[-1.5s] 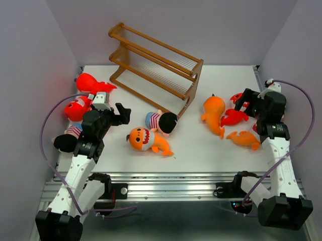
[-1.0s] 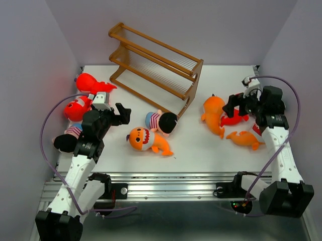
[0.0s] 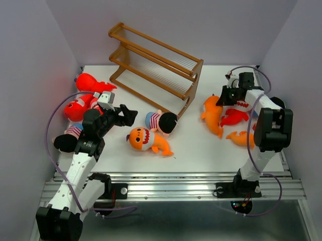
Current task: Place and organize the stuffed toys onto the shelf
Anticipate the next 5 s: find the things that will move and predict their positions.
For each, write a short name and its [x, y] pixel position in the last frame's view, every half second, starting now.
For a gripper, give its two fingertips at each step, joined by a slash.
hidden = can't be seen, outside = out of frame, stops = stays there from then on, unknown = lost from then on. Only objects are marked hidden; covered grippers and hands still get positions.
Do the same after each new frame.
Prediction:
orange shark plush: [213, 114] [211, 104] [208, 94] [206, 98] [202, 104] [197, 117] [203, 118] [202, 119] [198, 123] [194, 125] [193, 123]
robot's left gripper: [122, 108]/[137, 111] [144, 111]/[154, 115] [182, 113]/[192, 118] [194, 112]/[202, 114] [193, 117]/[193, 117] [184, 132]/[184, 132] [190, 129]/[190, 129] [188, 128]/[193, 135] [173, 126]/[184, 136] [176, 137]/[184, 146] [182, 139]/[189, 148]
robot's right gripper: [218, 105]/[218, 105] [222, 88]/[222, 88] [218, 85]/[218, 85] [216, 89]/[216, 89] [214, 90]/[222, 91] [214, 94]/[225, 91] [206, 110]/[217, 106] [208, 111]/[208, 111] [206, 111]/[206, 111] [201, 113]/[201, 113] [200, 110]/[200, 110]

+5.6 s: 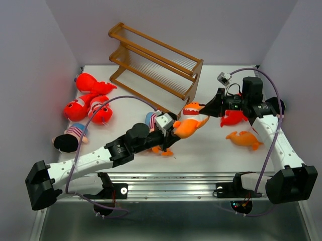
orange shark plush: [190, 120] [167, 113] [148, 99] [134, 93] [129, 81] [131, 73] [127, 72] stops
robot's left gripper: [180, 136]/[180, 136] [159, 127]/[159, 127] [140, 115]/[140, 115] [128, 106]/[129, 106] [125, 92]/[126, 93] [126, 85]/[127, 85] [116, 83]/[117, 83] [113, 81]/[117, 82] [109, 81]/[118, 85] [110, 80]/[116, 83] [112, 82]/[113, 82]
robot's right gripper: [200, 111]/[200, 109] [203, 110]/[212, 99] [203, 128]/[210, 116] stops

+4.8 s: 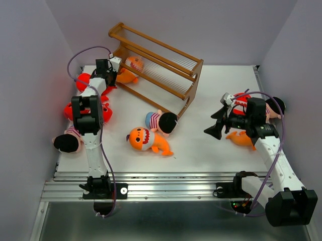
orange shark plush: [148, 141] [148, 141] [148, 141] [148, 141] [148, 141] [148, 141] [148, 141] [148, 141] [148, 142] [150, 143] [183, 113]
robot's left gripper: [113, 82]/[113, 82] [110, 81]/[110, 81] [104, 80]/[106, 81] [99, 81]/[109, 83] [91, 77]/[102, 79] [91, 76]/[107, 76] [100, 98]/[116, 96] [95, 107]/[113, 108] [94, 110]/[112, 110] [99, 109]/[116, 111] [121, 108]/[133, 115]
robot's right gripper: [204, 130]/[211, 116] [204, 130]/[211, 116] [204, 130]/[211, 116] [204, 130]/[211, 116] [204, 130]/[211, 116] [204, 136]/[209, 121] [199, 137]/[198, 120] [157, 146]/[155, 130] [140, 141]/[141, 127] [142, 137]/[142, 137] [175, 102]/[175, 102]

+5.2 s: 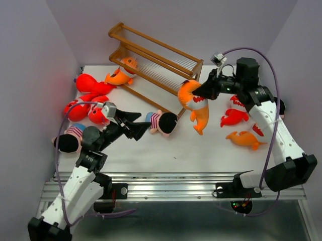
orange shark plush: [194, 103] [206, 98] [206, 96] [204, 97] [185, 99] [151, 97] [138, 97] [127, 94] [128, 91] [133, 88] [137, 85]
robot's left gripper: [141, 113]/[150, 121] [184, 113]/[197, 121] [190, 112]/[202, 117] [198, 115]/[198, 115] [171, 115]/[171, 115] [135, 113]/[135, 113] [127, 117]/[127, 117] [121, 109]/[121, 109] [121, 106]/[121, 106] [126, 99]/[126, 99] [130, 92]/[130, 92]
robot's right gripper: [193, 92]/[193, 91] [213, 88]/[213, 88] [212, 88]/[212, 88] [212, 88]/[213, 88] [204, 101]/[214, 91] [202, 116]/[210, 104] [202, 126]/[209, 114] [203, 124]/[212, 112] stops

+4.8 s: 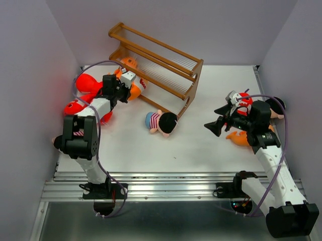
orange shark plush: [136, 86] [137, 81] stops
robot's left gripper: [130, 94]/[130, 94] [129, 89]/[129, 89] [125, 88]/[127, 90] [125, 87]/[128, 88] [126, 87]/[130, 89] [124, 87]/[133, 89] [118, 86]/[130, 90] [109, 81]/[123, 85] [102, 91]/[118, 92] [114, 100]/[129, 102] [119, 101]/[134, 105]
robot's right gripper: [204, 123]/[214, 111] [204, 123]/[214, 111] [204, 123]/[214, 110] [204, 123]/[214, 110] [204, 123]/[214, 110] [205, 123]/[215, 110] [205, 123]/[215, 110] [205, 123]/[216, 109] [211, 119]/[223, 107] [223, 102]/[240, 96] [250, 111]/[271, 110]

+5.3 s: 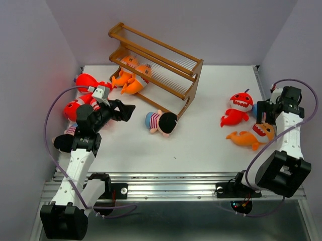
orange shark plush: [254, 136] [254, 135] [245, 131] [229, 123] [224, 121] [226, 123] [227, 123] [222, 121] [193, 113] [164, 105] [140, 103]
robot's left gripper: [121, 101]/[135, 105] [122, 102]/[136, 106] [133, 103]/[144, 110] [163, 120]/[171, 127] [192, 128]/[203, 132] [203, 129]/[217, 133] [208, 129]/[217, 132] [212, 133]/[212, 133] [183, 125]/[183, 125] [150, 109]/[150, 109] [133, 108]/[133, 108]
robot's right gripper: [260, 123]/[280, 123] [262, 132]/[264, 132] [255, 125]/[255, 125] [236, 117]/[236, 117] [235, 116]/[235, 116] [236, 119]/[236, 119] [237, 119]/[237, 119] [234, 121]/[237, 120] [226, 125]/[240, 117] stops

